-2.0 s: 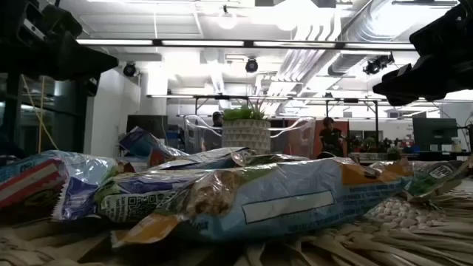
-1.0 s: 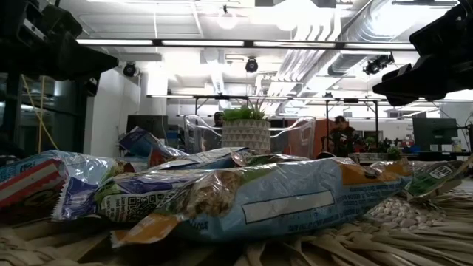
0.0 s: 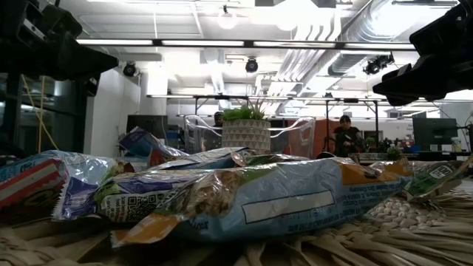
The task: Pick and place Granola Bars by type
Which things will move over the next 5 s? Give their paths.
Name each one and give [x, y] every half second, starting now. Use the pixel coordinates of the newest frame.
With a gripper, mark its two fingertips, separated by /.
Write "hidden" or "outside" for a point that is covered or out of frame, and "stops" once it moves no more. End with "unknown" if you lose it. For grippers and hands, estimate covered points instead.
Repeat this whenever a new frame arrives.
right gripper: [373, 87]/[374, 92] [373, 87]/[374, 92] [372, 83]/[373, 88] [371, 71]/[372, 76] [372, 61]/[372, 66] outside outside outside [338, 48]/[342, 47] [340, 108]/[334, 106] [325, 123]/[313, 106]

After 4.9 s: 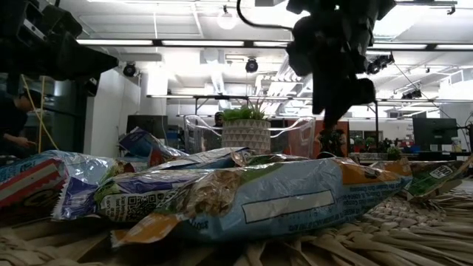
blue granola bar: [151, 146] [151, 146] [151, 146] [151, 146] [151, 146] [151, 146] [151, 146] [151, 146] [147, 146] [141, 147] [138, 147]
light blue and orange granola bar: [268, 201] [268, 201] [268, 201] [268, 201] [268, 201] [268, 201] [268, 201] [268, 201] [265, 202] [254, 204] [245, 206]
purple granola bar: [142, 195] [142, 195] [142, 195] [142, 195] [142, 195] [142, 195] [142, 195] [142, 195] [137, 196] [119, 198] [105, 199]
light blue and red granola bar: [53, 180] [53, 180] [53, 180] [53, 180] [53, 180] [53, 180] [53, 180] [53, 180] [50, 180] [42, 180] [37, 180]
blue and white granola bar: [201, 161] [201, 161] [201, 161] [201, 161] [201, 161] [201, 161] [201, 161] [201, 161] [198, 161] [191, 161] [187, 161]
woven straw mat: [251, 225] [251, 225] [251, 225] [251, 225] [251, 225] [251, 225] [251, 225] [251, 225] [249, 225] [244, 226] [240, 227]
right gripper: [329, 129]/[316, 113] [311, 95]/[301, 79] [301, 104]/[288, 95] [310, 142]/[317, 145] [311, 158]/[323, 162] [303, 157]/[318, 162] [311, 174]/[325, 176] [316, 179]/[327, 180] [316, 180]/[324, 180] [315, 180]/[322, 180] [294, 137]/[301, 139]

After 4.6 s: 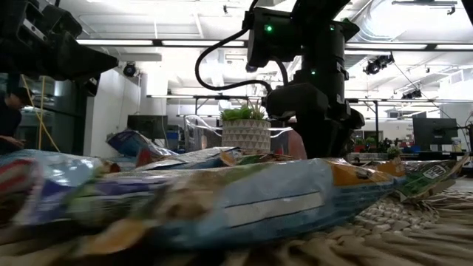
dark-wrapped granola bar: hidden hidden [275, 70] [281, 41] [288, 12] [281, 3] [243, 25] [245, 88] [252, 137] [257, 152] hidden
light blue and orange granola bar: [252, 205] [244, 207] [235, 208] stops
purple granola bar: [115, 198] [103, 199] [92, 200] stops
right gripper: [315, 180]/[321, 180] [289, 127]/[296, 129] [264, 74]/[271, 77] outside outside outside [244, 30]/[250, 33] [250, 91]/[256, 92] [256, 138]/[261, 139] [261, 152]/[266, 152] [262, 155]/[268, 153]

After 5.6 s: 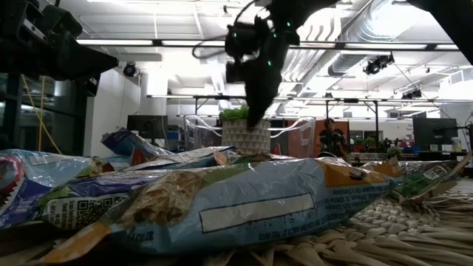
right gripper: [250, 129]/[254, 125] [206, 57]/[228, 60] [198, 43]/[219, 48] [188, 37]/[196, 39] [177, 45]/[184, 57] [162, 69]/[171, 91] [144, 100]/[155, 113] [131, 127]/[145, 133] [132, 134]/[156, 147] [133, 134]/[157, 148] [136, 137]/[155, 151]

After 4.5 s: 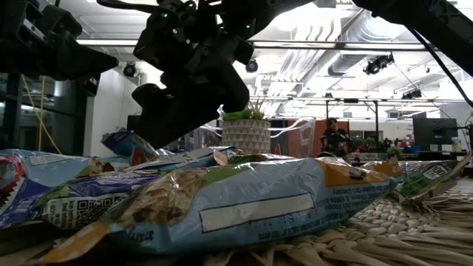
blue granola bar: [135, 147] [134, 147] [134, 147] [137, 148] [143, 148] [155, 142] [167, 61] [193, 14] [228, 4] [246, 17] [264, 30]
right gripper: [133, 134]/[157, 148] [136, 137]/[155, 151] [139, 140]/[153, 154] [144, 143]/[154, 156] [149, 146]/[155, 157] [160, 143]/[167, 151] [158, 51]/[164, 59] [174, 4]/[180, 11] outside outside [262, 37]/[267, 38]

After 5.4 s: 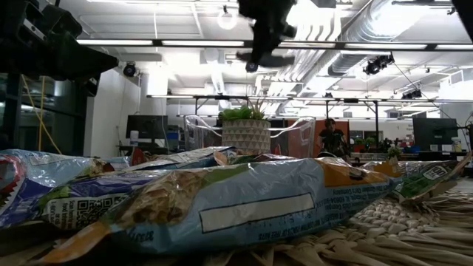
blue granola bar: [265, 59] [259, 97] [254, 120] [253, 137] [255, 152] hidden hidden hidden hidden hidden hidden
right gripper: [253, 63]/[259, 63] [248, 101]/[253, 100] [243, 126]/[248, 124] [243, 143]/[248, 142] [248, 156]/[254, 156] [247, 159]/[258, 158] [230, 140]/[241, 142] [217, 125]/[228, 129] outside outside outside

